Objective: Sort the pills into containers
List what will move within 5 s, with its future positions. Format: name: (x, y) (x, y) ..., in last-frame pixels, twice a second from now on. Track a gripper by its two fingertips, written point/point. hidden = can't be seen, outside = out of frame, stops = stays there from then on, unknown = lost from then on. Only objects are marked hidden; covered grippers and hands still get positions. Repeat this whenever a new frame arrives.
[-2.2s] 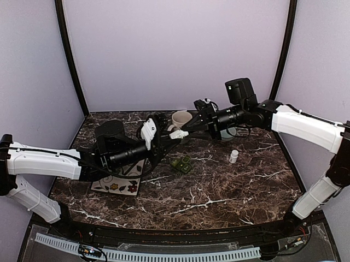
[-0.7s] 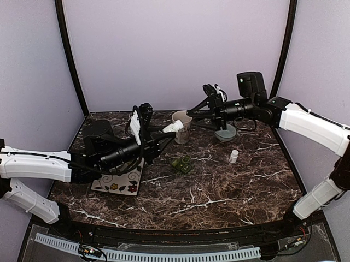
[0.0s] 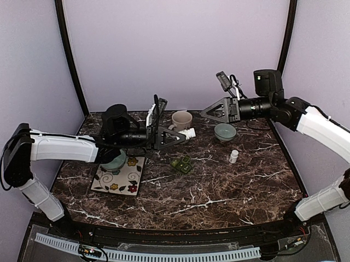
small white pill bottle: (186, 134) (187, 135) (186, 134) (185, 132) (184, 129) (183, 126) (183, 124) (186, 127) hidden (189, 133) (185, 136)
robot's left gripper: (184, 137)/(184, 138) (186, 137)/(183, 135) (185, 136)/(182, 134) (186, 138)/(183, 136) (185, 138)/(182, 136) (184, 136)/(181, 134) (184, 126)/(184, 127) (185, 129)/(188, 134) (184, 130)/(187, 137) (185, 131)/(188, 137) (191, 131)/(200, 149)
robot's right gripper: (201, 115)/(204, 115) (198, 127)/(200, 125) (193, 132)/(196, 130) (191, 133)/(193, 131) (189, 132)/(191, 131) (187, 130)/(189, 130) (187, 120)/(189, 123) (189, 123)/(191, 127) (189, 126)/(191, 131) (190, 128)/(192, 132) (187, 131)/(189, 135)

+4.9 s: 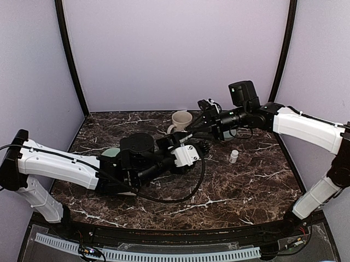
small white pill bottle: (185, 136) (187, 136) (197, 136) (219, 140) (243, 143) (245, 151) (244, 154) stops
robot's left gripper: (191, 131)/(200, 149) (173, 125)/(185, 144) (159, 124)/(173, 140) (153, 126)/(168, 138) (149, 127)/(163, 137) (148, 127)/(162, 137) (148, 129)/(162, 138) (148, 128)/(162, 137) (147, 128)/(162, 137) (149, 131)/(163, 139) (157, 151)/(169, 158)
robot's right gripper: (187, 131)/(189, 135) (190, 128)/(192, 131) (199, 130)/(202, 132) (228, 130)/(233, 131) (246, 138)/(251, 138) (245, 147)/(249, 147) (244, 150)/(248, 150) (243, 151)/(249, 151) (242, 150)/(250, 150) (242, 137)/(250, 137) (214, 138)/(222, 138)

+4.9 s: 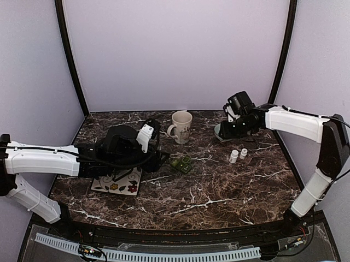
robot's left gripper: (156, 147)/(168, 154) (162, 162)/(168, 164) (168, 175)/(168, 175) (169, 175)/(170, 175) (171, 172)/(172, 172) (172, 170)/(173, 170) stops
robot's right gripper: (220, 134)/(228, 134) (204, 149)/(208, 149) (200, 151)/(202, 151) (196, 152)/(197, 152) (192, 154)/(193, 154) (188, 156)/(189, 156) (185, 158)/(186, 158) (184, 155)/(184, 155) (180, 159)/(181, 159) (180, 163)/(183, 162) (181, 164)/(185, 162)

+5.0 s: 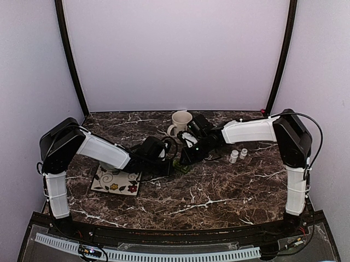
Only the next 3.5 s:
robot's left gripper: (172, 169)/(172, 169) (172, 168)/(172, 168) (172, 168)/(172, 168) (172, 167)/(173, 167) (172, 167)/(173, 167) (168, 164)/(169, 164) (167, 159)/(168, 159) (149, 131)/(158, 133)
robot's right gripper: (180, 163)/(185, 162) (179, 164)/(185, 162) (178, 166)/(184, 163) (178, 168)/(183, 166) (178, 168)/(182, 167) (177, 163)/(185, 164) (181, 157)/(191, 156) (192, 129)/(204, 127)

